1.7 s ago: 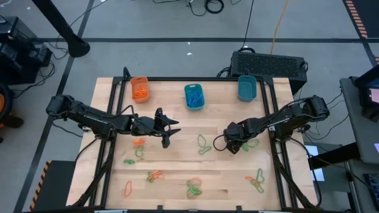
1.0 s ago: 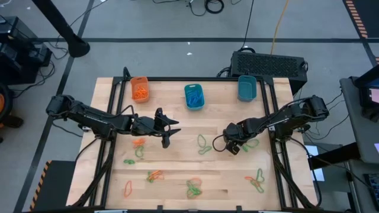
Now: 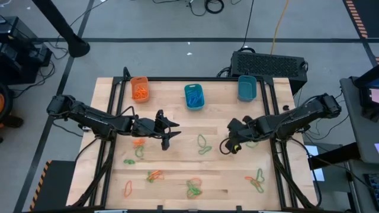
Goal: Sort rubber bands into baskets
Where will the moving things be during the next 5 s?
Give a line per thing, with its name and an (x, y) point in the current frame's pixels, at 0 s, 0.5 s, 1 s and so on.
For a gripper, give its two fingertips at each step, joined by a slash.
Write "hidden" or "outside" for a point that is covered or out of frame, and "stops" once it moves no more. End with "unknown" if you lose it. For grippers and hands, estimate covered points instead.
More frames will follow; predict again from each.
robot's left gripper: (180, 125)/(181, 132) (195, 145)/(194, 153) (201, 153)/(199, 161) (201, 154)/(199, 160) (200, 156)/(200, 156) (181, 119)/(181, 119) (147, 89)/(147, 89) (141, 87)/(142, 88) (137, 87)/(142, 90) (134, 88)/(139, 93) (149, 98)/(153, 103)
robot's right gripper: (231, 135)/(231, 135) (207, 153)/(207, 153) (200, 156)/(200, 156) (200, 156)/(200, 156) (200, 152)/(200, 149) (207, 146)/(208, 140) (207, 146)/(208, 139) (207, 147)/(209, 141) (208, 147)/(209, 141) (207, 147)/(208, 141) (211, 165)/(211, 158)

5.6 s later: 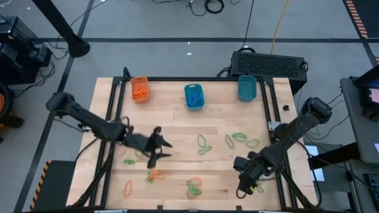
orange rubber band: hidden hidden hidden hidden (203, 179) (196, 176) (195, 174) (192, 166) (182, 144) hidden hidden
robot's left gripper: (173, 146)/(172, 155) (184, 157)/(183, 166) (184, 158)/(183, 166) (188, 161)/(186, 170) (195, 167)/(192, 176) (197, 171)/(194, 180) (197, 172)/(195, 178) (196, 174)/(196, 174) (186, 145)/(186, 145) (143, 98)/(143, 98) (136, 95)/(136, 95)
robot's right gripper: (243, 181)/(245, 175) (248, 180)/(250, 174) (250, 179)/(251, 177) (230, 170)/(230, 170) (200, 174)/(200, 174) (194, 173)/(194, 173) (192, 169)/(192, 169) (192, 170)/(192, 165) (207, 173)/(206, 164) (208, 173)/(207, 165) (207, 162)/(207, 154)

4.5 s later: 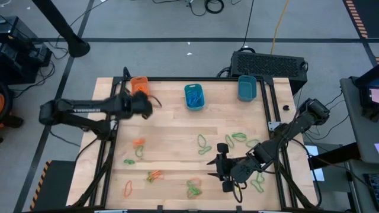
robot's left gripper: (143, 98)/(143, 98) (136, 95)/(136, 95) (140, 91)/(140, 91) (137, 89)/(141, 92) (142, 94)/(146, 98) (153, 130)/(155, 136) (157, 164)/(156, 170) (154, 168)/(153, 174) (153, 169)/(153, 175) (153, 170)/(153, 170) (156, 164)/(156, 164)
robot's right gripper: (208, 173)/(207, 165) (207, 162)/(207, 154) stops

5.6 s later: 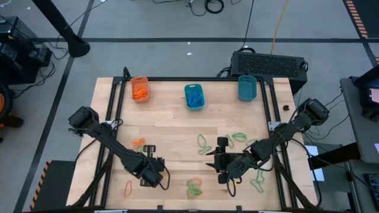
robot's left gripper: (155, 164)/(155, 164) (148, 151)/(148, 151) (155, 161)/(155, 161) (156, 168)/(156, 168) (161, 127)/(161, 127) (142, 90)/(142, 90) (139, 87)/(139, 87) (136, 86)/(138, 88) (135, 84)/(140, 89) (133, 106)/(138, 111) (140, 120)/(143, 127)
robot's right gripper: (206, 163)/(206, 155) (206, 163)/(206, 155) (206, 163)/(206, 155) (206, 163)/(206, 155) (202, 156)/(202, 148) (193, 129)/(193, 129) (194, 129)/(194, 129) stops

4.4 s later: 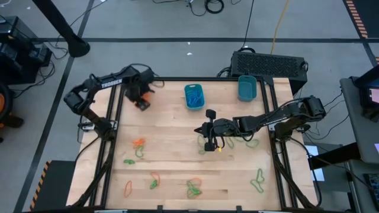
orange rubber band: (139, 141) (139, 141) hidden hidden hidden hidden hidden (144, 106) (141, 100) (139, 95) (139, 95)
robot's left gripper: (134, 102)/(139, 106) (139, 116)/(143, 122) (135, 133)/(137, 140) (136, 137)/(138, 144) (137, 139)/(139, 143) (139, 141)/(139, 142) (141, 130)/(141, 130) (140, 104)/(140, 104) (137, 89)/(137, 89) (137, 87)/(137, 87) (136, 86)/(139, 88)
robot's right gripper: (195, 130)/(195, 130) (194, 131)/(194, 131) (194, 132)/(194, 132) (194, 132)/(194, 132) (194, 132)/(194, 132) (194, 132)/(194, 132) (195, 132)/(195, 132) (194, 122)/(194, 122) stops

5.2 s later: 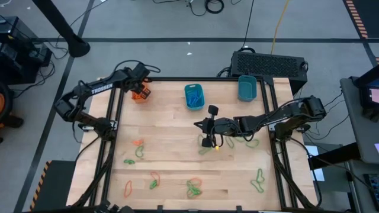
orange rubber band: (195, 183) (195, 183) (195, 183) (195, 183) hidden hidden hidden (196, 179) hidden hidden (140, 95)
robot's left gripper: (136, 85)/(139, 88) (156, 94)/(159, 97) (181, 143)/(180, 149) (196, 173)/(195, 178) (200, 177)/(199, 182) (198, 176)/(197, 181) (198, 177)/(198, 178) (200, 174)/(200, 174) (185, 149)/(185, 149) (155, 109)/(155, 109) (135, 88)/(135, 88)
robot's right gripper: (194, 123)/(194, 123) (204, 132)/(204, 132) (212, 161)/(212, 161) (213, 170)/(213, 170) (214, 172)/(214, 172) (214, 172)/(214, 172) (214, 172)/(214, 172) (214, 171)/(214, 171) (210, 162)/(210, 162) (196, 143)/(196, 143) (193, 133)/(193, 133)

